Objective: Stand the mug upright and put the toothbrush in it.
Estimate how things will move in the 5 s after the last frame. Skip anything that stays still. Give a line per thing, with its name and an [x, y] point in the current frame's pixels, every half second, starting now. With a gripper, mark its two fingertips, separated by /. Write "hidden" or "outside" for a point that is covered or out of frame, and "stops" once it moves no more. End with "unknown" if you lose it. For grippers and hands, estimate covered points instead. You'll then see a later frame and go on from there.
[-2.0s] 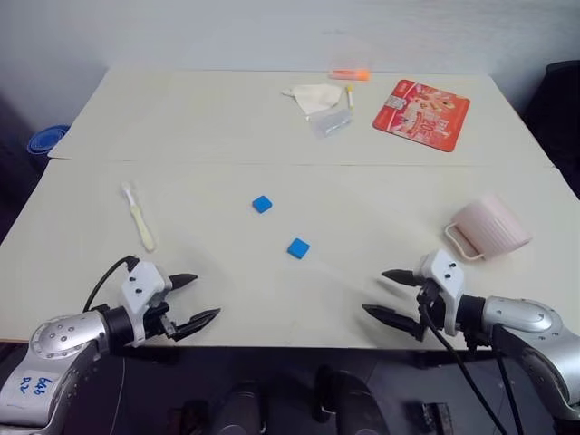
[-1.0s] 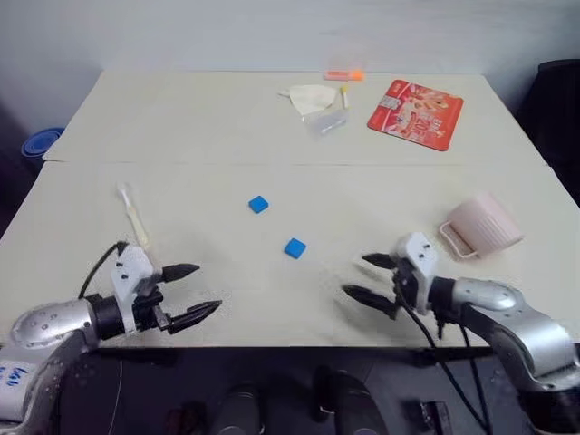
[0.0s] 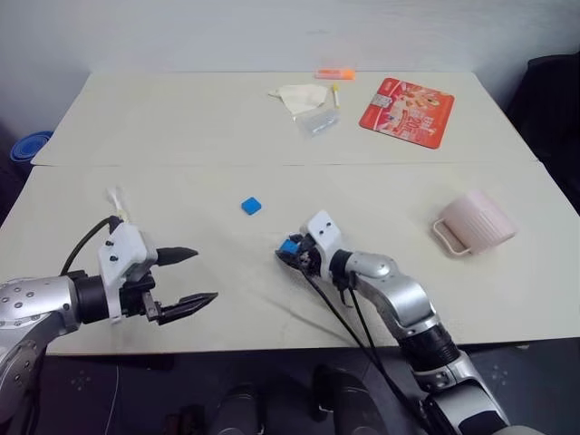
blue block: [289, 247] [304, 245] [541, 160] hidden hidden hidden hidden hidden hidden hidden hidden
blue block: [251, 206] [255, 205] [251, 206] [254, 205] [258, 205] [261, 205] [244, 196] [227, 187] [158, 179] [31, 260] [29, 280]
pink mug: [475, 223] [480, 224] [476, 224] [479, 223] [484, 226] [488, 227] [485, 226] [482, 225] [477, 222] [481, 227] [473, 224]
left gripper: [199, 253]/[218, 294] [216, 242]/[235, 283] [264, 233]/[277, 278] [255, 217]/[271, 256] [239, 198]/[259, 230] [233, 178]/[256, 203] [232, 179]/[248, 196] [232, 181]/[240, 190] [175, 176]/[179, 181] [49, 252]/[52, 259] [48, 261]/[51, 269]
right gripper: [289, 237]/[275, 252] [304, 237]/[292, 250] [534, 156]/[523, 164] [484, 205]/[472, 220] [413, 227]/[399, 253] [354, 247]/[338, 281] [355, 241]/[337, 274] [356, 236]/[337, 266] [343, 232]/[327, 264] [314, 243]/[312, 285] [320, 236]/[317, 275]

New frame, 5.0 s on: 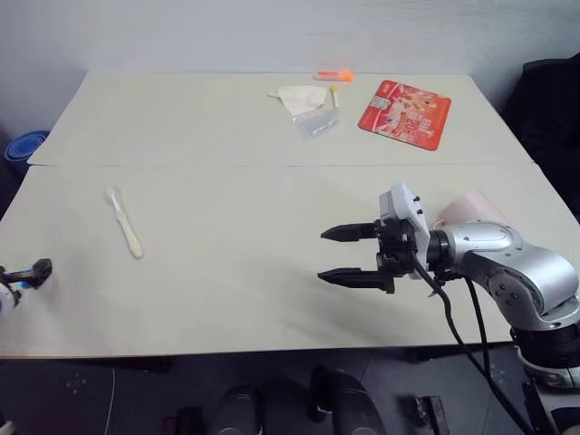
blue block: hidden hidden hidden [519, 271] hidden hidden [503, 260] [506, 262] [507, 263] [514, 269] [512, 267]
blue block: [29, 280] hidden hidden [33, 280] [31, 281] [13, 295] hidden hidden hidden hidden hidden
pink mug: [473, 224] [472, 222] hidden [471, 221] [466, 217] [415, 198] [348, 197] [313, 202] [284, 207] [291, 207] [289, 207]
left gripper: [48, 261]/[51, 269] [190, 205]/[214, 237] [253, 212]/[267, 254] [285, 216]/[295, 259] [285, 213]/[295, 256] [266, 198]/[282, 239] [231, 201]/[252, 238] [206, 208]/[230, 244] [165, 209]/[194, 237] [100, 190]/[123, 197] [124, 189]/[147, 200]
right gripper: [320, 236]/[317, 275] [380, 226]/[364, 251] [418, 220]/[405, 240] [440, 215]/[429, 235] [432, 204]/[420, 224] [392, 178]/[375, 194] [336, 191]/[320, 215] [315, 216]/[299, 245] [315, 234]/[301, 268] [344, 166]/[332, 217] [341, 169]/[325, 220]

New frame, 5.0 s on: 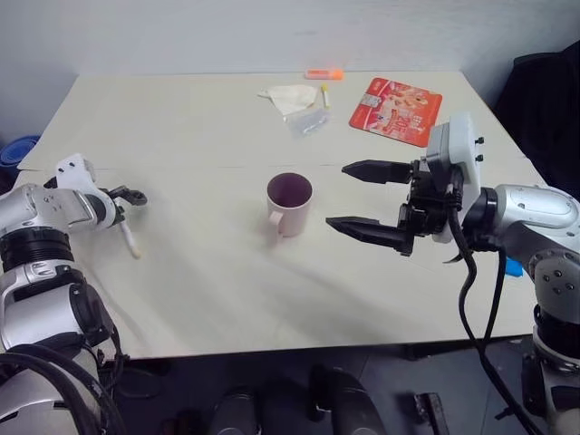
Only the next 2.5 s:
pale yellow toothbrush: [124, 226] [122, 226] [156, 151] [221, 74] [263, 130] [304, 187]
left gripper: [124, 189]/[147, 200] [122, 207]/[129, 210] [155, 135]/[161, 139] [220, 59]/[227, 63] [247, 94]/[261, 101] [275, 129]/[295, 140]
right gripper: [341, 169]/[325, 220] [351, 162]/[330, 211] [359, 163]/[338, 211] [372, 164]/[348, 208] [380, 161]/[353, 203] [388, 158]/[359, 198]

